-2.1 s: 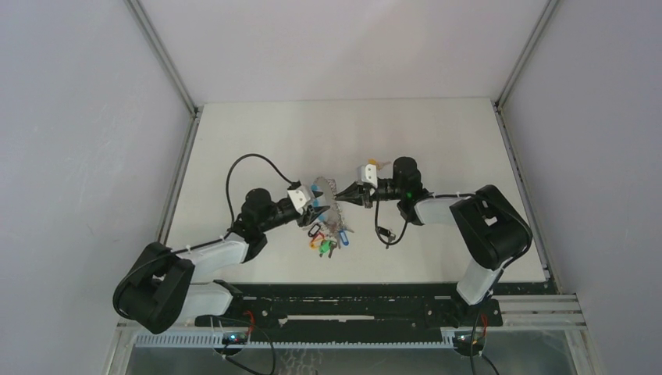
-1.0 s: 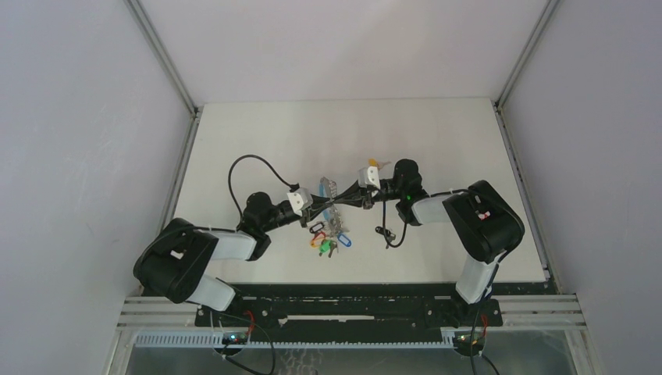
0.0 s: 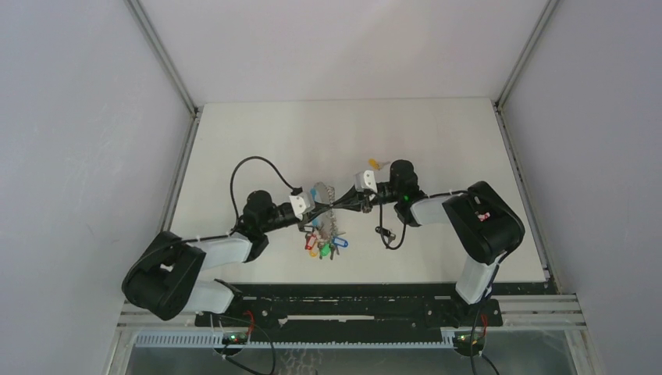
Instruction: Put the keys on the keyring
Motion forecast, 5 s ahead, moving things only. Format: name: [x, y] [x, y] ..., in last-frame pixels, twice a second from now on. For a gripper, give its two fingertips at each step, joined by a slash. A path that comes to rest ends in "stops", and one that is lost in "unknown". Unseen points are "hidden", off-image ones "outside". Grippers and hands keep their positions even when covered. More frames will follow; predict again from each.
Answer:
robot's left gripper: [330, 206]/[330, 206] [328, 209]/[328, 209] [328, 207]/[328, 207] [327, 209]/[327, 209] [327, 210]/[327, 210] [322, 198]/[326, 208] [320, 191]/[326, 203] [324, 196]/[328, 205] [326, 201]/[329, 208] stops

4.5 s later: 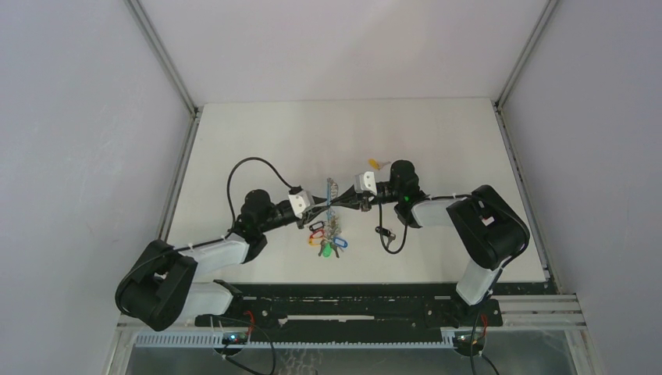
metal keyring with coloured tagged keys: [330, 219] [330, 219] [330, 219] [329, 219] [327, 217] [322, 211] [319, 207] stops
robot's left gripper: [327, 200]/[329, 205] [329, 203]/[330, 207] [330, 203]/[330, 205] [330, 205]/[330, 205] [325, 202]/[325, 202] [321, 197]/[321, 197] stops
robot's right gripper: [330, 202]/[330, 202] [330, 202]/[330, 202] [330, 202]/[330, 202] [330, 203]/[329, 202] [337, 205]/[342, 182] [371, 195]/[394, 176] [398, 214]/[415, 214] [397, 238]/[413, 240] [374, 239]/[388, 241] [354, 217]/[368, 216] [386, 221]/[399, 218]

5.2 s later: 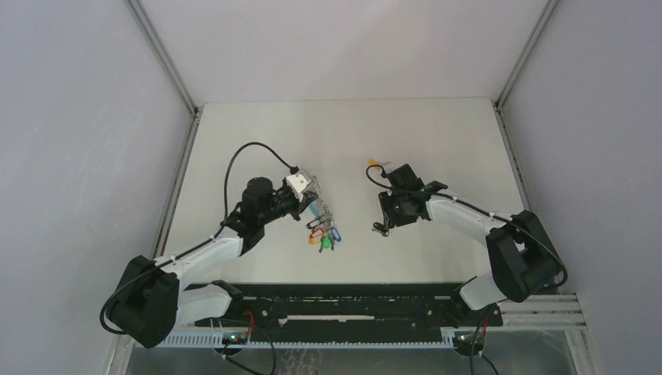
metal keyring with coloured tagged keys: [319, 207] [319, 208] [319, 208] [319, 208] [319, 208] [319, 208] [319, 208] [319, 208] [320, 209] [323, 214] [328, 220]
key with black tag: [381, 229] [379, 229] [375, 230] [373, 230] hidden hidden hidden [364, 212] [364, 206] [351, 200] [340, 207]
robot's left gripper: [317, 195]/[317, 195] [317, 195]/[317, 195] [318, 196]/[318, 196] [318, 196]/[318, 196] [318, 197]/[318, 197] [318, 197]/[318, 197] [318, 197]/[318, 197] [318, 197]/[318, 197] [319, 198]/[319, 198] [324, 204]/[324, 204] [328, 208]/[328, 208]
robot's right gripper: [386, 226]/[396, 223] [387, 232]/[390, 231] [378, 237]/[380, 236] [379, 236]/[386, 232] [379, 237]/[383, 233] [380, 237]/[382, 234] [380, 233]/[380, 233] [373, 217]/[373, 217] [362, 200]/[362, 199] [351, 188]/[351, 188] [341, 203]/[341, 202]

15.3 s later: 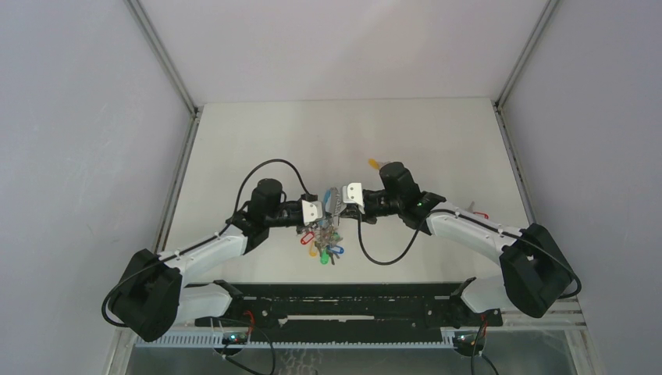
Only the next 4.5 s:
key with black tag: [339, 215] [339, 215] [341, 217] [357, 228] [380, 250] [385, 247] hidden [381, 238] stops
robot's right gripper: [340, 215]/[340, 215] [340, 216]/[339, 215] [340, 216]/[340, 216] [351, 221]/[352, 220] [380, 246]/[380, 245] [381, 240]/[381, 239] [373, 230]/[373, 230] [375, 232]/[377, 231] [371, 222]/[378, 219] [375, 231]/[380, 229]

